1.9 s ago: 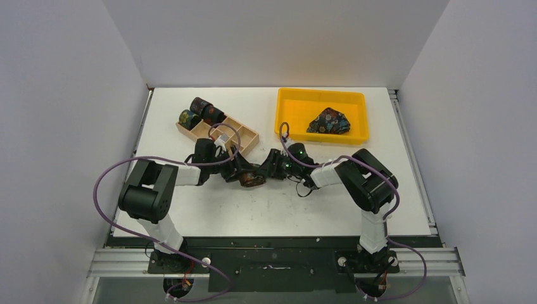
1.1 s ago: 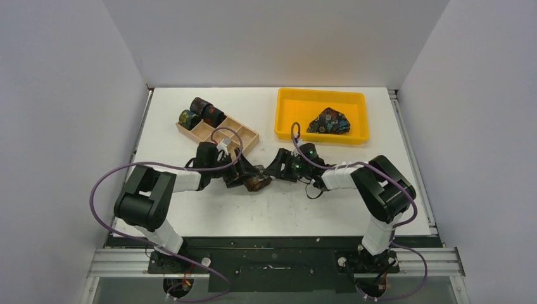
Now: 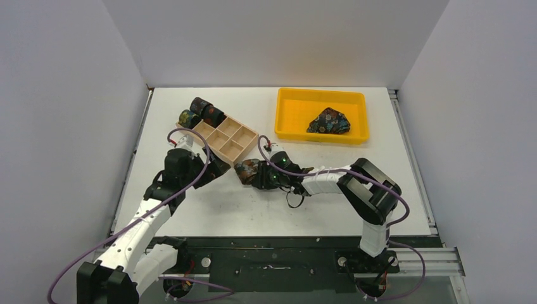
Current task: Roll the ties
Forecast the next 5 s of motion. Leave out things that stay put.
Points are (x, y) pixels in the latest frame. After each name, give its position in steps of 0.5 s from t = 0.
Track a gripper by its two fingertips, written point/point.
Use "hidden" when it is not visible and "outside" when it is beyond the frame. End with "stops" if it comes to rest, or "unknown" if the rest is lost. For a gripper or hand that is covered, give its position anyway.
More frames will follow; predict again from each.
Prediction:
left gripper: (230, 166)/(216, 176) (230, 169)/(216, 178) (232, 172)/(218, 185) (233, 175)/(221, 193) (239, 169)/(232, 187) (240, 168)/(235, 184) (241, 168)/(236, 182) (241, 168)/(236, 181) (242, 171)/(238, 180) (242, 173)/(239, 179) (234, 167)/(228, 176)
right gripper: (257, 165)/(253, 184) (255, 157)/(252, 176) (262, 151)/(258, 166) (270, 144)/(264, 154) (262, 140)/(256, 150) (255, 144)/(252, 155) (249, 149)/(249, 161) (247, 151)/(248, 162) (245, 159)/(248, 166) (246, 165)/(250, 170) (251, 160)/(255, 164)

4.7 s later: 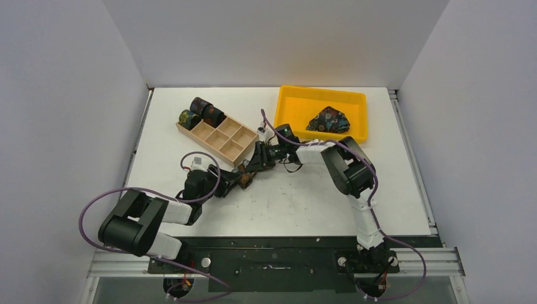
brown patterned rolled tie: (246, 175) (248, 163) (250, 151) (254, 139) (257, 127) (259, 122) (266, 127) (273, 136) (274, 144) (264, 160) (263, 160)
wooden compartment box: (218, 135) (218, 135) (218, 135) (218, 135) (218, 135) (219, 135) (232, 148) (245, 166) stops
green patterned rolled tie: (189, 119) (189, 119) (189, 119) (189, 119) (189, 119) (190, 118) (201, 126) (222, 136) stops
dark rolled tie: (201, 107) (201, 107) (201, 107) (201, 107) (201, 107) (201, 107) (214, 115) (239, 128) stops
dark reddish rolled tie: (214, 116) (214, 116) (214, 116) (214, 116) (214, 116) (215, 117) (226, 126) (246, 143) stops
left gripper: (242, 174)/(239, 179) (228, 160)/(219, 173) (218, 150)/(208, 165) (217, 143)/(212, 156) (215, 137)/(216, 147) (212, 140)/(217, 148) (220, 155)/(225, 161) (230, 173)/(233, 178) stops
right gripper: (247, 167)/(251, 171) (254, 154)/(258, 158) (260, 141)/(264, 146) (263, 130)/(267, 135) (266, 118)/(270, 125) (268, 113)/(273, 120) (275, 119)/(279, 126) (279, 127)/(283, 136) (274, 136)/(280, 143) (260, 156)/(269, 162) (258, 156)/(268, 163)

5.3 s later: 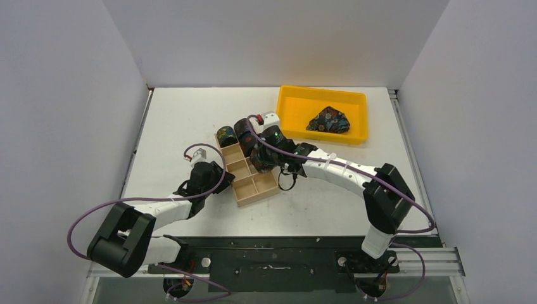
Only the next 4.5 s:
brown patterned rolled tie: (263, 159) (283, 136) (280, 147) (270, 157) (263, 161) (261, 163) (260, 165) stops
left gripper: (232, 174)/(234, 178) (232, 174)/(234, 178) (233, 174)/(235, 178) (234, 174)/(236, 178) (235, 174)/(236, 178) (235, 175)/(237, 178) (235, 175)/(237, 179) (233, 176)/(237, 182) (225, 168)/(239, 182) (207, 152)/(228, 170)
right gripper: (258, 155)/(268, 161) (281, 130)/(289, 139) (276, 142)/(284, 151) (264, 152)/(273, 161) (258, 157)/(267, 166) (259, 160)/(265, 168) (259, 161)/(263, 171) (259, 157)/(262, 174) (268, 148)/(266, 169) (292, 151)/(295, 168)

